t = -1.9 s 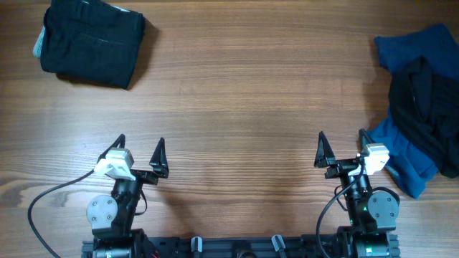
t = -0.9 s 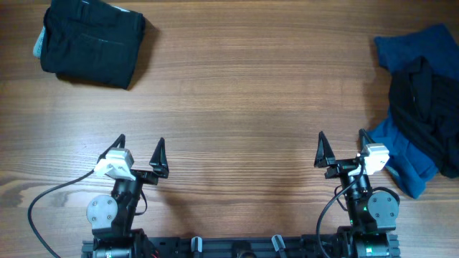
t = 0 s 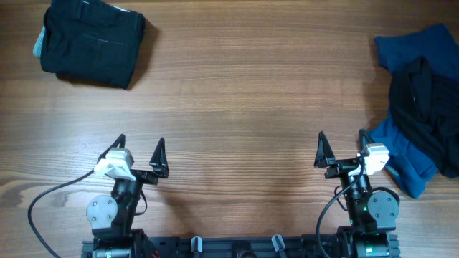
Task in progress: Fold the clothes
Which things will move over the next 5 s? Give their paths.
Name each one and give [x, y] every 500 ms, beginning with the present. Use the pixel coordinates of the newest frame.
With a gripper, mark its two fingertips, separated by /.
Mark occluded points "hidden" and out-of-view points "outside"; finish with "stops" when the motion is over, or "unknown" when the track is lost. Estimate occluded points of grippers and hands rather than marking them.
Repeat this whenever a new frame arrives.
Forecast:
robot's right gripper: [322, 133]/[359, 130] [322, 133]/[359, 130] [322, 133]/[359, 130] [322, 133]/[359, 130] [314, 136]/[335, 134] [306, 147]/[315, 137] [331, 109]/[361, 115] [365, 54]/[408, 62] [404, 70]/[446, 79] [396, 81]/[436, 88] [395, 95]/[417, 99]

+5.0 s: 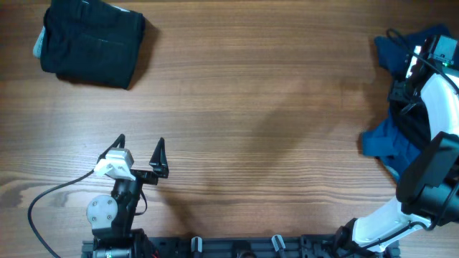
black shirt with white logo: [429, 115] [428, 115] [408, 116] [387, 117] [390, 123] [391, 125] [391, 125] [391, 125] [391, 125] [391, 125] [335, 114]
bright blue shirt: [410, 147] [410, 147] [410, 148] [410, 149] hidden hidden hidden hidden hidden hidden [417, 115]
robot's right gripper: [395, 95]/[417, 99] [403, 98]/[403, 98] [376, 66]/[376, 66] [309, 60]/[309, 60] [267, 64]/[269, 65] [280, 94]/[307, 98] [296, 109]/[316, 120] [306, 116]/[328, 130] [307, 128]/[323, 139] [314, 129]/[314, 130] [258, 73]/[258, 73]

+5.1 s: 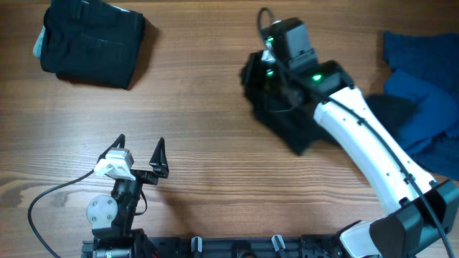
black shirt with white logo: [321, 111] [247, 120] [237, 125] [231, 124] stops
bright blue shirt: [417, 115] [406, 120] stops
robot's left gripper: [122, 135]/[160, 138] [122, 135]/[160, 138] [122, 135]/[160, 138] [122, 135]/[160, 138] [122, 135]/[160, 138] [122, 135]/[160, 138] [167, 145]/[193, 163] [185, 159]/[200, 176] [167, 149]/[193, 192] [138, 142]/[172, 153] [122, 163]/[156, 149]
robot's right gripper: [240, 72]/[241, 72] [182, 99]/[183, 99] [166, 103]/[191, 101] [228, 87]/[260, 88] [246, 99]/[281, 100] [282, 117]/[320, 128] [283, 123]/[321, 132] [272, 131]/[308, 134] [270, 129]/[306, 132] [267, 129]/[303, 132] [287, 114]/[321, 122]

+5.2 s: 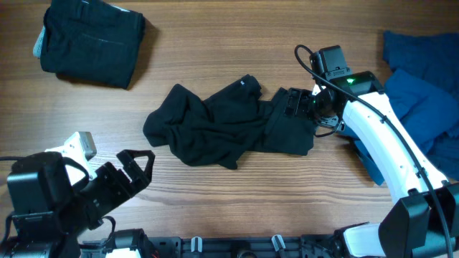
robot's left gripper: [119, 174]/[151, 153] [129, 139]/[168, 124] [179, 165]/[224, 156] [202, 167]/[241, 155] [212, 172]/[245, 159] [218, 169]/[250, 158] [212, 160]/[240, 152] [215, 160]/[239, 157] [213, 163]/[234, 163] [224, 164]/[224, 164] [220, 167]/[221, 167]
robot's right gripper: [289, 111]/[323, 121] [287, 111]/[322, 119] [287, 110]/[321, 118] [297, 109]/[331, 118] [297, 110]/[331, 117] [297, 110]/[331, 117] [297, 110]/[331, 117] [297, 110]/[331, 118] [297, 111]/[331, 119] [294, 111]/[327, 119] [289, 115]/[314, 126]

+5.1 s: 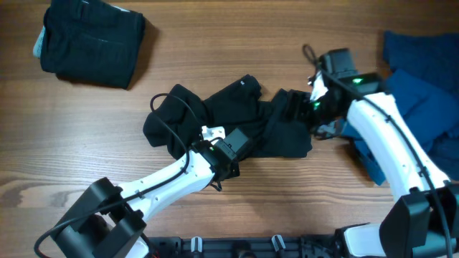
robot's right gripper: [282, 118]/[308, 129] [265, 145]/[288, 156] [265, 146]/[285, 157] [274, 148]/[282, 153] [272, 149]/[289, 158] [260, 141]/[281, 149] [267, 142]/[283, 148] [267, 143]/[283, 150] [270, 144]/[280, 148] [277, 148]/[278, 148] [283, 139]/[283, 139]

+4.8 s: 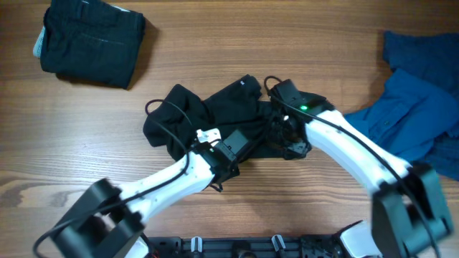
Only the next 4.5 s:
black shirt with white logo: [232, 126] [227, 129] [230, 140] [229, 159] [227, 171] [242, 165] [248, 166] [253, 164] stops
robot's left gripper: [219, 169]/[220, 169] [208, 167]/[209, 167] [179, 172]/[179, 172] [142, 169]/[143, 169] [139, 165]/[140, 165] [165, 140]/[166, 140] [153, 140]/[164, 137] [169, 164]/[199, 159] [194, 186]/[218, 186] [204, 193]/[226, 195]
robot's right gripper: [279, 144]/[279, 144] [295, 140]/[296, 140] [332, 141]/[332, 141] [377, 138]/[377, 138] [384, 138]/[384, 138] [371, 120]/[372, 120] [376, 121]/[376, 122] [376, 121]/[377, 121] [375, 116]/[375, 116] [370, 112]/[370, 112]

